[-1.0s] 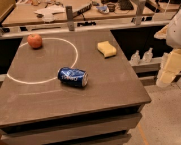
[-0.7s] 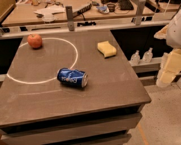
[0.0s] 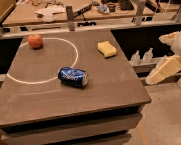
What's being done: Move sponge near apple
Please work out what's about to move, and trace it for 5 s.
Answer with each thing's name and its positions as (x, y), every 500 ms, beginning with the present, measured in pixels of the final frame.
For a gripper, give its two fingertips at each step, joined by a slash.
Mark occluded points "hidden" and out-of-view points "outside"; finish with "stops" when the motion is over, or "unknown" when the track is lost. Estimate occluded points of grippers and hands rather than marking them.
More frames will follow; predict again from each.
yellow sponge: (107, 49) (107, 49) (107, 49) (107, 49) (107, 49) (107, 49) (107, 49) (107, 49) (106, 49) (101, 48) (90, 42)
robot gripper with yellow fingers: (148, 81)/(160, 39) (139, 73)/(159, 38) (135, 67)/(160, 36) (130, 65)/(156, 36) (117, 61)/(146, 39) (110, 61)/(138, 40) (103, 60)/(130, 41) (98, 60)/(125, 42) (98, 57)/(114, 46) (97, 54)/(107, 46) (90, 49)/(96, 41)

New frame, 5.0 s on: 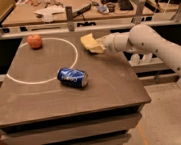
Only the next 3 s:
yellow sponge: (90, 42) (74, 39) (64, 39) (57, 41) (55, 43) (56, 44) (56, 44)
robot gripper with yellow fingers: (90, 49)/(96, 41) (77, 44)/(81, 36) (67, 44)/(70, 36) (60, 45)/(63, 37) (56, 47)/(59, 39) (55, 50)/(65, 36) (65, 46)/(76, 35)

